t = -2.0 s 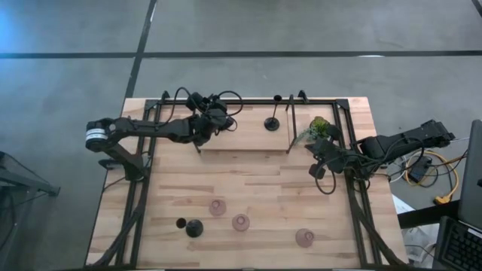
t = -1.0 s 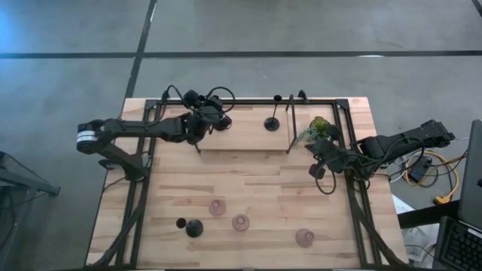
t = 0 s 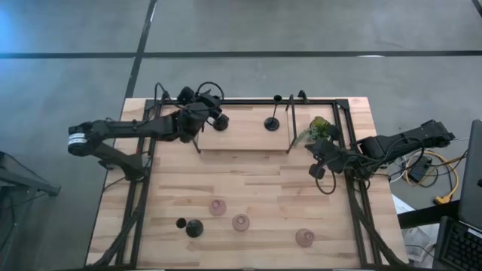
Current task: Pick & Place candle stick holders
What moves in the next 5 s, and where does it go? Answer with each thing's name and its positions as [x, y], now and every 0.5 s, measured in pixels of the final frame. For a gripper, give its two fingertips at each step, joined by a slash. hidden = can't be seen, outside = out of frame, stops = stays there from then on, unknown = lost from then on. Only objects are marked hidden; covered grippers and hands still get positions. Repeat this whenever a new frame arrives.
black candlestick holder: [190, 227] [190, 227] [190, 227] [190, 227] [190, 227] [190, 227] [190, 227] [190, 227] [190, 226] [192, 226] [207, 200]
robot's left gripper: [210, 89]/[218, 95] [203, 87]/[209, 95] [189, 130]/[190, 136] [184, 176]/[184, 182] [173, 204]/[172, 210] [177, 219]/[175, 225] [184, 220]/[181, 226] [190, 221]/[188, 227] [192, 224]/[189, 230] [194, 226]/[194, 226] [204, 208]/[204, 208]

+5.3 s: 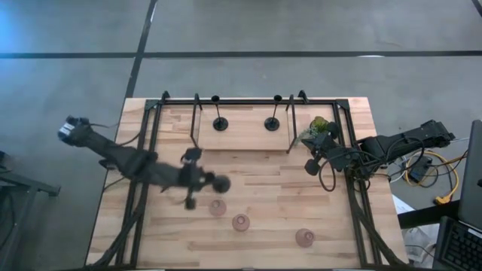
black candlestick holder: [218, 181] [238, 143] [250, 117] [248, 115] [250, 116] [246, 115] [245, 117] [246, 121] [246, 123] stops
robot's left gripper: [220, 179]/[220, 179] [247, 129]/[248, 129] [251, 113]/[251, 113] [248, 110]/[248, 110] [250, 113]/[250, 113] [246, 111]/[246, 111] [246, 115]/[246, 115] [247, 116]/[247, 116] [247, 118]/[248, 118] [247, 120]/[248, 120] [245, 119]/[249, 123]

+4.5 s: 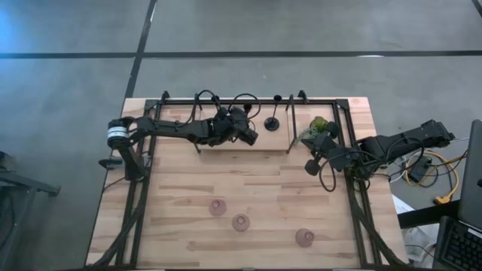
pink glass candle holder: [304, 238] [304, 238] [304, 238] [304, 238] [304, 238] [304, 238] [304, 238] [304, 238] [303, 237] [300, 233] [298, 227]
robot's left gripper: [247, 120]/[248, 120] [245, 119]/[249, 123] [243, 121]/[248, 126] [227, 133]/[232, 139] [215, 157]/[217, 165] [208, 167]/[209, 175] [206, 151]/[208, 159] [207, 151]/[209, 160] [204, 147]/[207, 154] stops
robot's right gripper: [301, 140]/[301, 140] [301, 141]/[301, 141] [301, 141]/[301, 141] [301, 141]/[301, 141] [289, 169]/[289, 169] [309, 196]/[309, 196] [315, 230]/[315, 230] [319, 248]/[319, 248] [310, 250]/[314, 246] [299, 238]/[306, 230] [295, 226]/[302, 220]

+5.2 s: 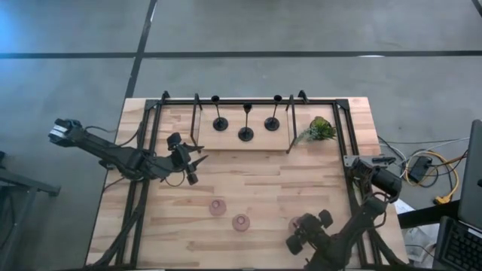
pink glass candle holder: [297, 225] [291, 207] [277, 165] [267, 145] [265, 136] hidden hidden hidden hidden hidden hidden
robot's right gripper: [295, 223]/[299, 220] [283, 205]/[288, 201] [268, 161]/[273, 157] [262, 143]/[266, 139] [261, 132]/[265, 129] [256, 129]/[261, 126] [251, 131]/[255, 128] [253, 130]/[258, 127] [257, 128]/[262, 125] stops

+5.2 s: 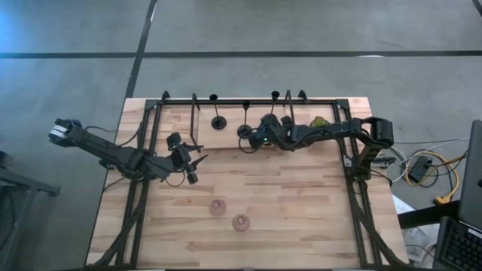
robot's right gripper: [259, 127]/[264, 125] [259, 128]/[264, 125] [258, 128]/[264, 125] [256, 128]/[265, 124] [256, 127]/[265, 123] [256, 126]/[265, 122] [255, 125]/[264, 121] [254, 123]/[263, 119] [250, 126]/[259, 121] [245, 138]/[252, 131] [245, 161]/[250, 154]

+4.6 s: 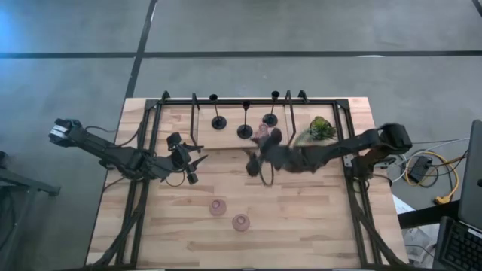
robot's left gripper: [204, 147]/[207, 154] [204, 147]/[207, 154] [203, 145]/[207, 153] [201, 142]/[205, 149] [200, 140]/[204, 147] [200, 140]/[205, 148] [200, 140]/[205, 148] [200, 140]/[205, 148] [200, 141]/[204, 148] [205, 153]/[207, 162] [205, 183]/[203, 192]
robot's right gripper: [242, 146]/[249, 138] [247, 159]/[252, 153] [252, 149]/[257, 144] [249, 139]/[253, 136] [252, 133]/[254, 131] [254, 132]/[256, 130] [253, 134]/[255, 132] [254, 152]/[255, 150] [278, 168]/[278, 168] [287, 174]/[287, 174] [287, 173]/[287, 173]

